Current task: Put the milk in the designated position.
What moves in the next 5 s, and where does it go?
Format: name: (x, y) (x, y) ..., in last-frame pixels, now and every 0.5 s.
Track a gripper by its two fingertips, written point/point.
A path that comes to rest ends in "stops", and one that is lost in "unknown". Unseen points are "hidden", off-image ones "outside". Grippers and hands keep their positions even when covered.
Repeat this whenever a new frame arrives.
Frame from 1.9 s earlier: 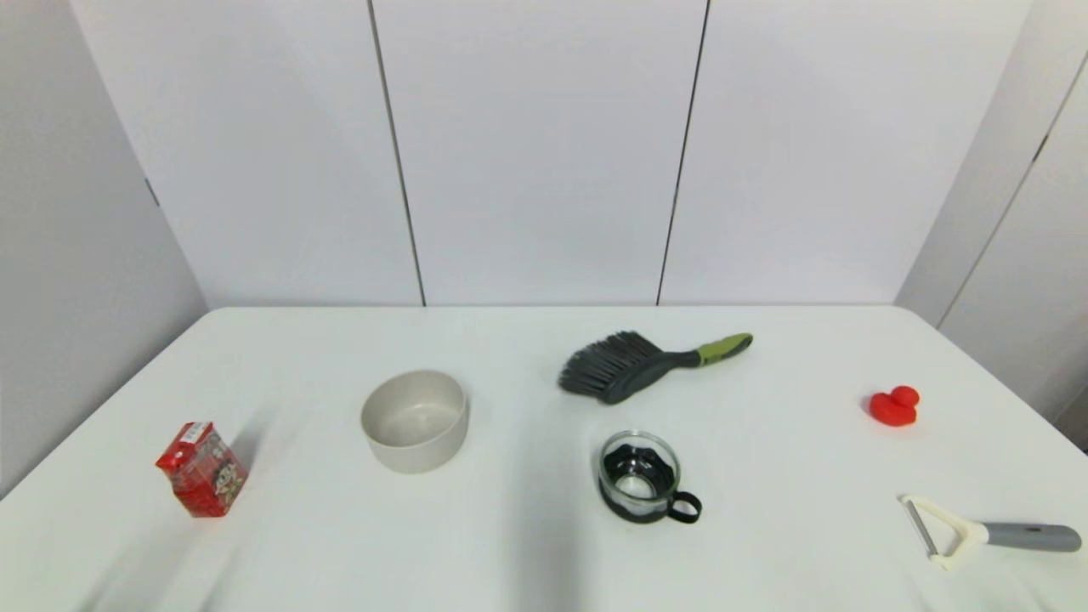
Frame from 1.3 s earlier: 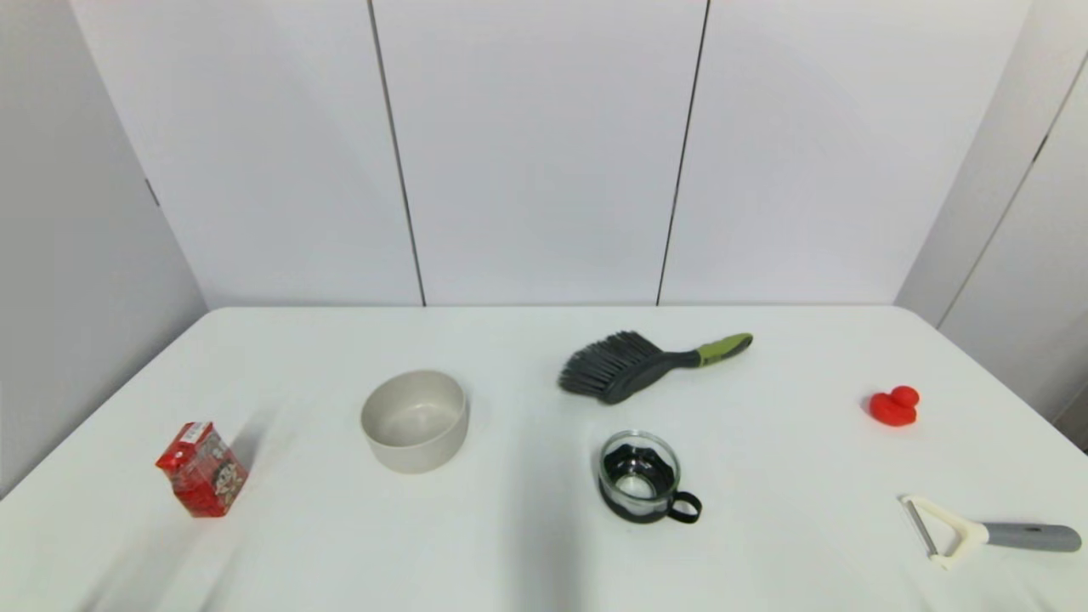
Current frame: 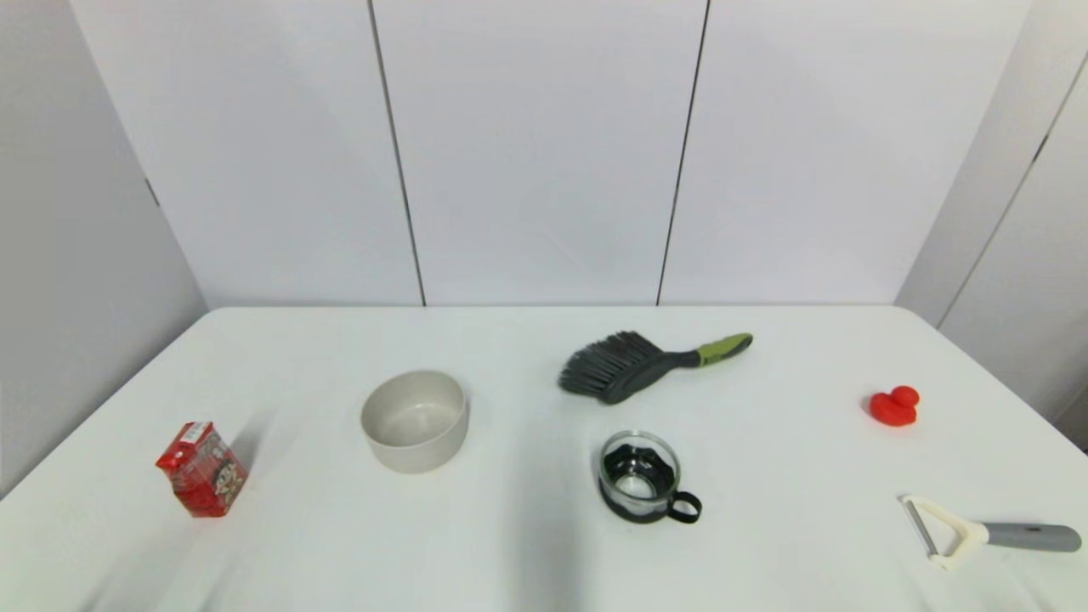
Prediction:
robot's left gripper: outside outside outside outside/(11, 418) (30, 404)/(150, 421) (96, 423)/(203, 438) (116, 444)/(218, 453) (129, 463)/(229, 469) (145, 467)/(241, 472) (160, 472)/(252, 476) (172, 472)/(261, 476)

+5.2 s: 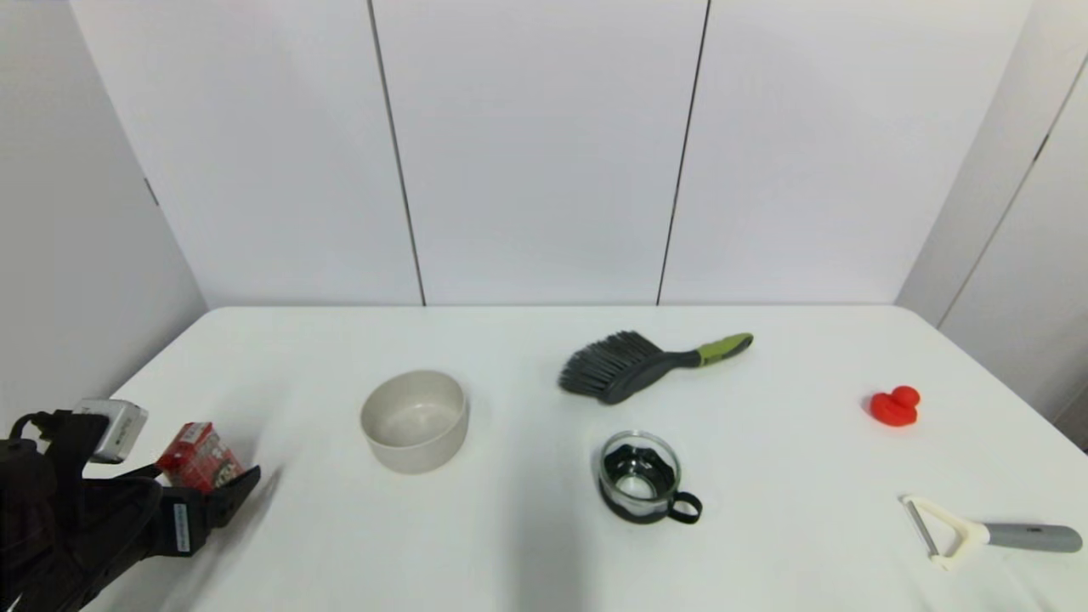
small red milk carton: (202, 469) (202, 469) (202, 468) (187, 449) (168, 428) (239, 345) (384, 270) (540, 207) (605, 182) hidden hidden
robot's left gripper: (175, 469)/(264, 473) (196, 472)/(249, 475) (214, 472)/(232, 473) (205, 459)/(223, 460) (188, 433)/(208, 435) (254, 349)/(272, 355) (393, 279)/(410, 288) (564, 206)/(583, 214) (595, 210)/(615, 212) (536, 272)/(553, 273) (526, 299)/(543, 300)

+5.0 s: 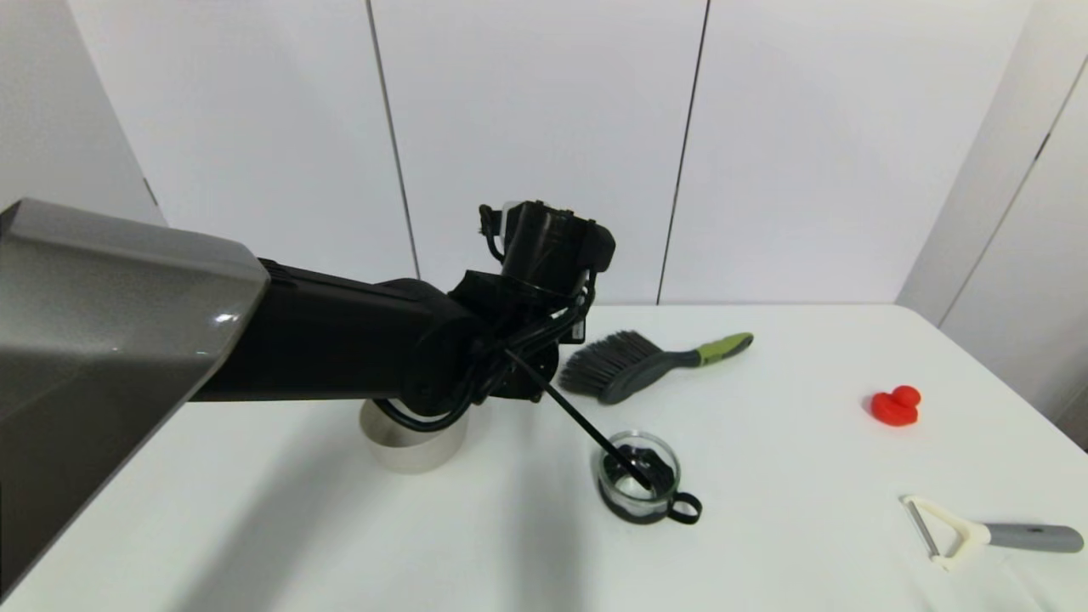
robot's left gripper: (526, 299)/(543, 300) (521, 328)/(537, 328) (522, 345)/(537, 344) (519, 362)/(534, 361) (517, 369)/(531, 367) (502, 370)/(549, 367) (495, 360)/(558, 354) (489, 343)/(560, 336) (472, 291)/(553, 279) (368, 215)/(469, 194) (106, 144)/(240, 130)

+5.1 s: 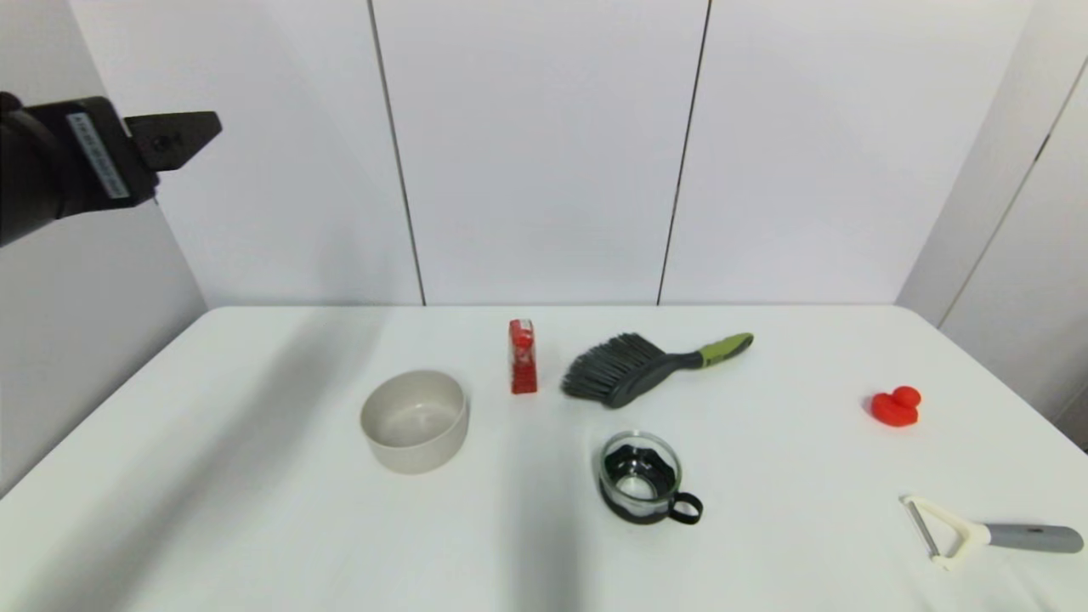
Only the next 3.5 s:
robot's left gripper: (83, 140)/(217, 129) (70, 252)/(171, 287) (7, 449)/(124, 492) (25, 577)/outside outside outside stops

